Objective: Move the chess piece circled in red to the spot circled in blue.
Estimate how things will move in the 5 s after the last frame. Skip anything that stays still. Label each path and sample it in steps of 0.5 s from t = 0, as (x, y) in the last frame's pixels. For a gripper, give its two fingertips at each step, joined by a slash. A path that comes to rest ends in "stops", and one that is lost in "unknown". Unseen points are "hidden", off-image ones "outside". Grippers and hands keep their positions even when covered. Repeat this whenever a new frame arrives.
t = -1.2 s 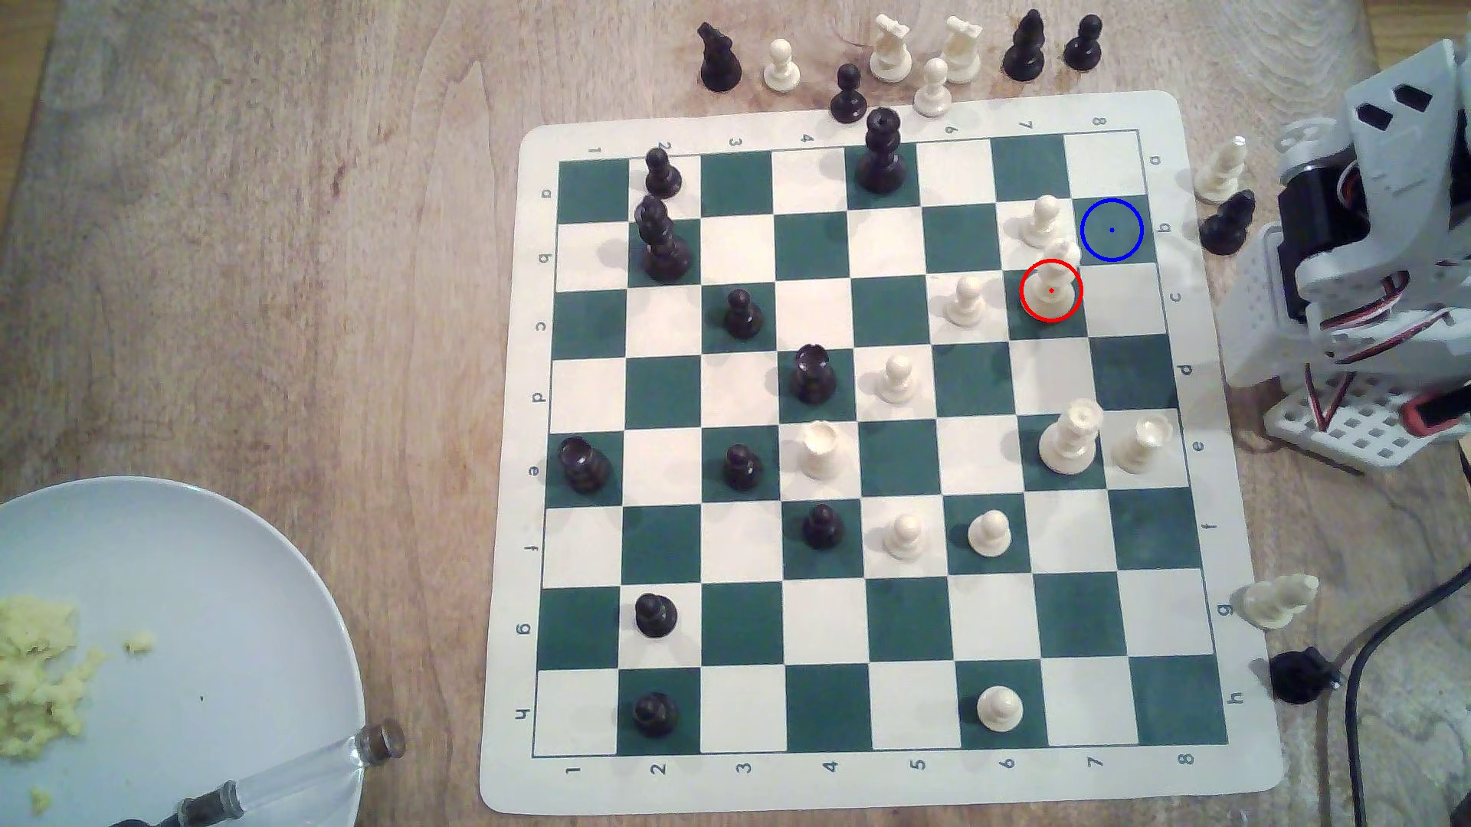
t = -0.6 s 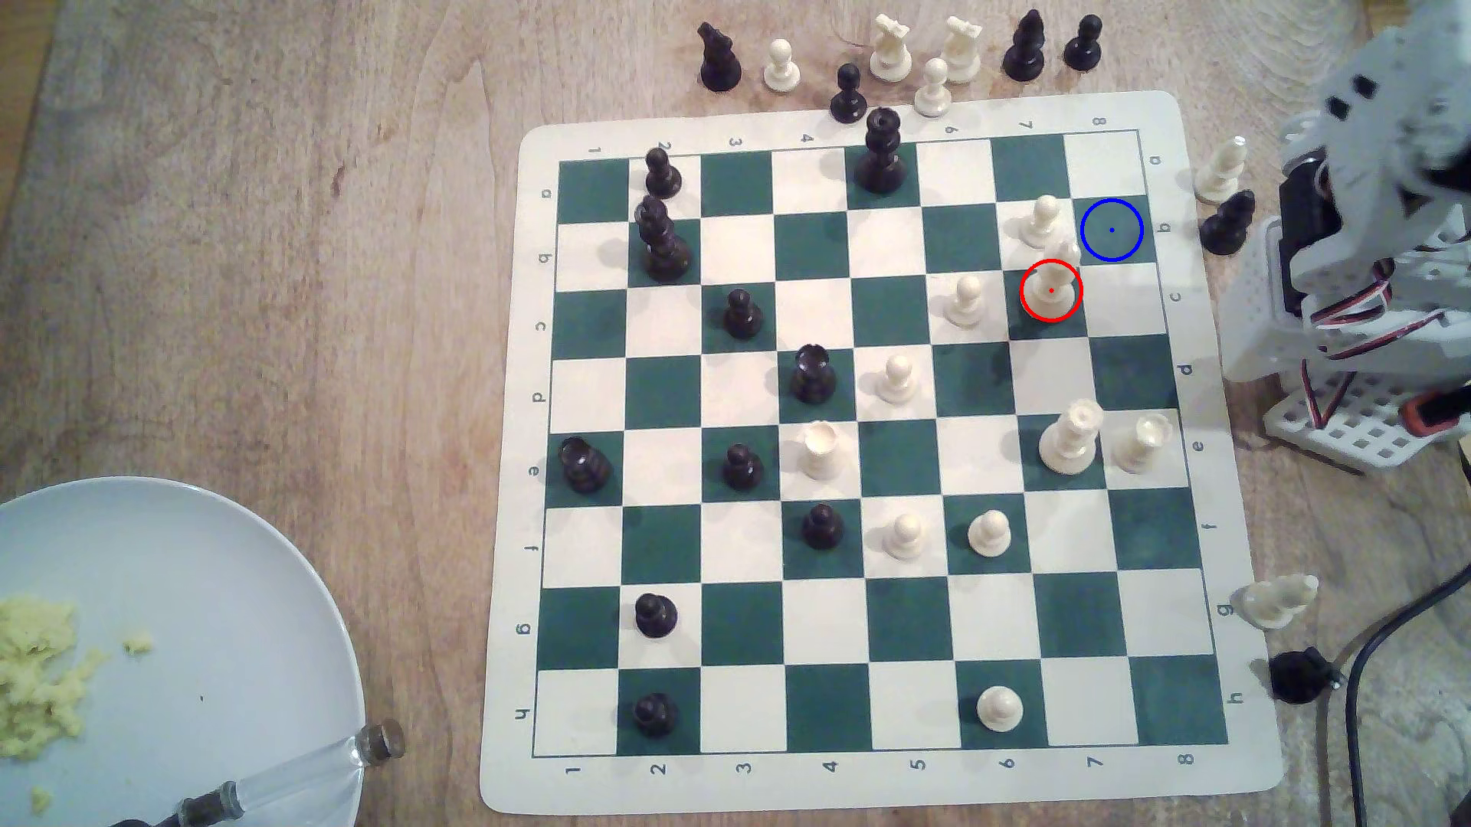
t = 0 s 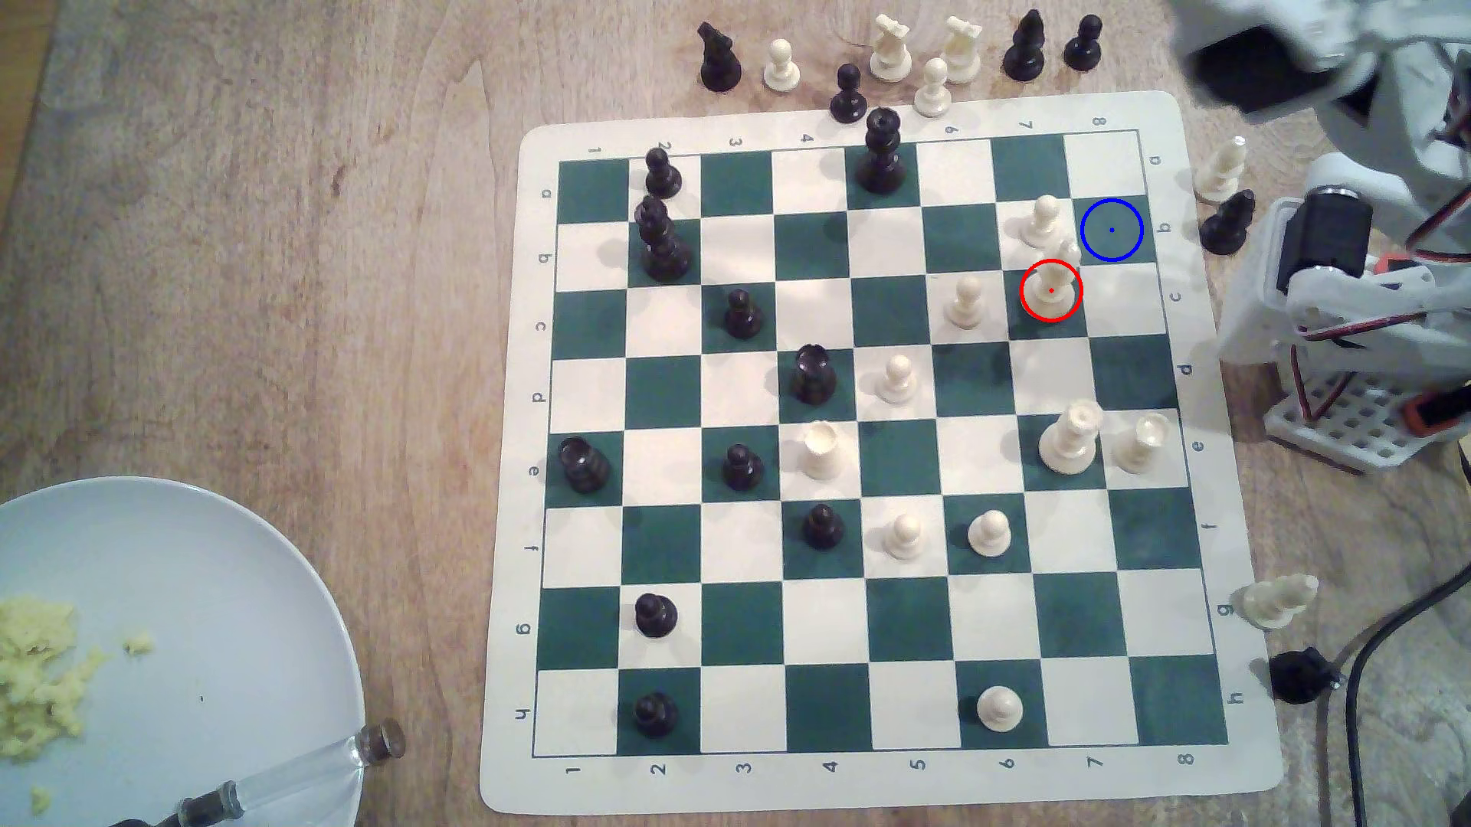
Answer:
white chess king: (1055, 280) (1055, 280) (1055, 280) (1055, 280) (1055, 280) (1055, 280) (1055, 280) (1056, 279) (1074, 253) (1106, 211) (1119, 196)
gripper: outside (990, 148)/(990, 147) (1066, 251)/(1069, 235) (1094, 266)/(1104, 237) (1088, 286)/(1100, 250) (1068, 294)/(1081, 259) (1041, 285)/(1053, 250) (1041, 284)/(1047, 268) (1052, 283)/(1056, 270) (1090, 222)/(1096, 210) (1091, 195)/(1098, 184)

